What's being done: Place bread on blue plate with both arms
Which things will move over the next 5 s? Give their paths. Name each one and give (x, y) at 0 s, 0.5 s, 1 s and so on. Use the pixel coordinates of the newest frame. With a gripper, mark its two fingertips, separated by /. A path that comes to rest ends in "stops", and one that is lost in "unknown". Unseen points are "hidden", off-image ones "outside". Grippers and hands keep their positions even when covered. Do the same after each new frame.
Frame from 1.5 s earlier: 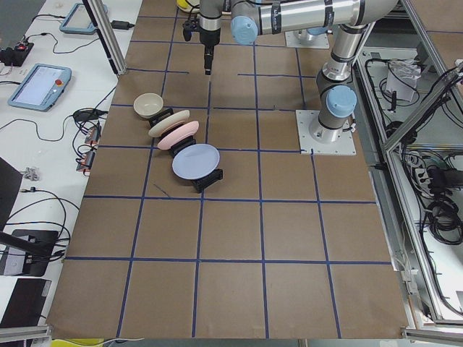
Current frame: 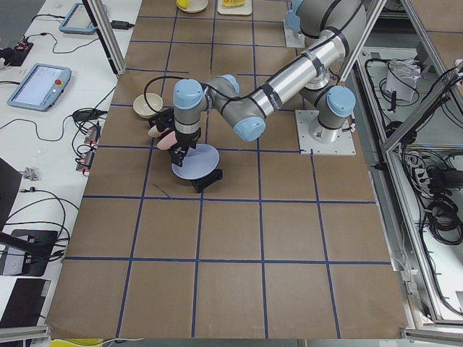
blue plate: (195, 161) (195, 161) (195, 161) (195, 161) (195, 163) (201, 150) (212, 128) (222, 105) (220, 90) (217, 75) (214, 64)
left gripper: (176, 166)/(180, 163) (170, 174)/(174, 171) (164, 182)/(168, 178) (168, 184)/(172, 181) (170, 188)/(173, 185) (178, 174)/(180, 172) (190, 149)/(192, 147) (201, 124)/(204, 122) (206, 107)/(209, 104) (211, 89)/(213, 87) (213, 76)/(215, 74)

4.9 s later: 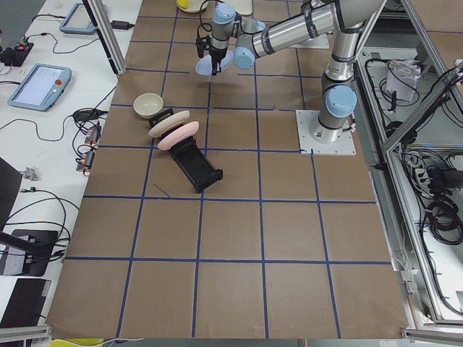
blue plate: (214, 63) (214, 67) (214, 70) stops
left gripper: (214, 75)/(216, 73) (205, 78)/(207, 76) (197, 82)/(198, 79) (192, 85)/(192, 82) (197, 90)/(197, 87) (203, 93)/(204, 90) (210, 95)/(211, 92) (210, 95)/(211, 92) (209, 94)/(210, 91) stops
right gripper: outside outside outside (218, 37)/(218, 33) (214, 53)/(214, 49) (210, 65)/(210, 61) (208, 67)/(208, 63) (208, 63)/(208, 58) (208, 57)/(208, 52) (209, 51)/(209, 46) (209, 44)/(209, 39)

